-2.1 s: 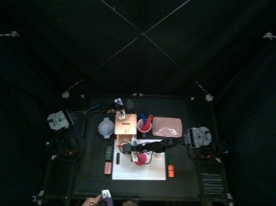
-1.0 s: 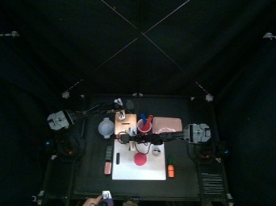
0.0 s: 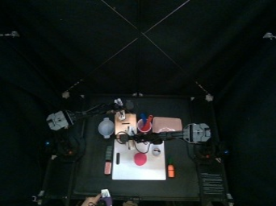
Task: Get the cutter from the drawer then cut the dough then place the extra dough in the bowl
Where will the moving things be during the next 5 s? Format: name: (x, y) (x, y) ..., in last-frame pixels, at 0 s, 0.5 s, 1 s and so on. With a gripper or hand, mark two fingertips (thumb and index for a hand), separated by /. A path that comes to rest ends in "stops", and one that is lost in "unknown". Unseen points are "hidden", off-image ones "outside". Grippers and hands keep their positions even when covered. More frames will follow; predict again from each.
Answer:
left gripper: (129, 114)/(128, 113) (129, 114)/(128, 113) (130, 113)/(130, 112) (132, 113)/(131, 112) (132, 114)/(131, 112) (132, 114)/(131, 112) (132, 113)/(131, 112) (133, 112)/(132, 111) (134, 113)/(133, 112) (134, 124)/(134, 123) (131, 132)/(131, 131)
right gripper: (124, 139)/(124, 138) (124, 144)/(124, 142) (125, 146)/(125, 145) (126, 145)/(126, 143) (126, 142)/(126, 141) (125, 140)/(125, 138) (125, 140)/(125, 138) (127, 143)/(127, 141) (140, 149)/(140, 145) (151, 153)/(152, 145) (152, 154)/(152, 148)
hand on the left: (97, 204)/(100, 194) (98, 204)/(101, 193) (100, 202)/(104, 192) (101, 203)/(106, 192) (102, 203)/(107, 193) (102, 204)/(107, 193) (102, 204)/(106, 194) (100, 204)/(104, 194) (99, 204)/(102, 199) outside outside

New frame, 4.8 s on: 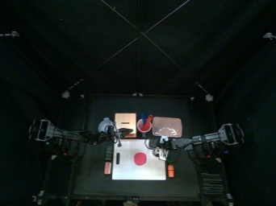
round metal cutter: (156, 152) (154, 151) (145, 153) (136, 156) (134, 158) (133, 160) (133, 160) (133, 160) (134, 160) (134, 160) (137, 159)
left gripper: (133, 131)/(133, 130) (130, 134)/(130, 133) (127, 136)/(127, 135) (125, 138)/(125, 137) (124, 138)/(124, 137) (126, 140)/(125, 138) stops
right gripper: (153, 155)/(153, 147) (152, 152)/(152, 149) (144, 154)/(144, 152) (137, 157)/(136, 155) (136, 159)/(135, 156) (136, 161)/(135, 155) (136, 162)/(135, 156) (135, 162)/(134, 157) (135, 161)/(134, 158) (134, 161)/(134, 159) (137, 160)/(137, 158)

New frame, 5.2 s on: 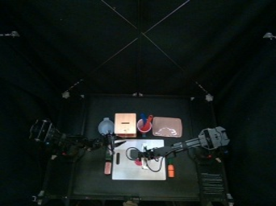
left gripper: (126, 141)/(125, 139) (126, 141)/(125, 139) (127, 141)/(126, 139) (132, 149)/(132, 147) (135, 154)/(135, 151) (135, 158)/(136, 154) (135, 162)/(135, 155) (136, 163)/(135, 155) (136, 162)/(136, 156) (137, 160)/(137, 157) (138, 160)/(138, 158)
right gripper: (139, 160)/(138, 158) (139, 160)/(139, 157) (139, 162)/(138, 156) (144, 161)/(143, 154) (144, 162)/(143, 154) (144, 162)/(143, 154) (144, 163)/(143, 154) (143, 163)/(143, 154) (142, 162)/(142, 156) (141, 160)/(141, 158) (141, 160)/(141, 158)

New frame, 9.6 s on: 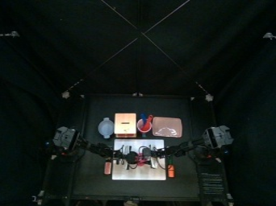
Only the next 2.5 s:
left gripper: (138, 163)/(138, 156) (138, 162)/(138, 156) (137, 162)/(137, 155) (135, 159)/(135, 155) stops

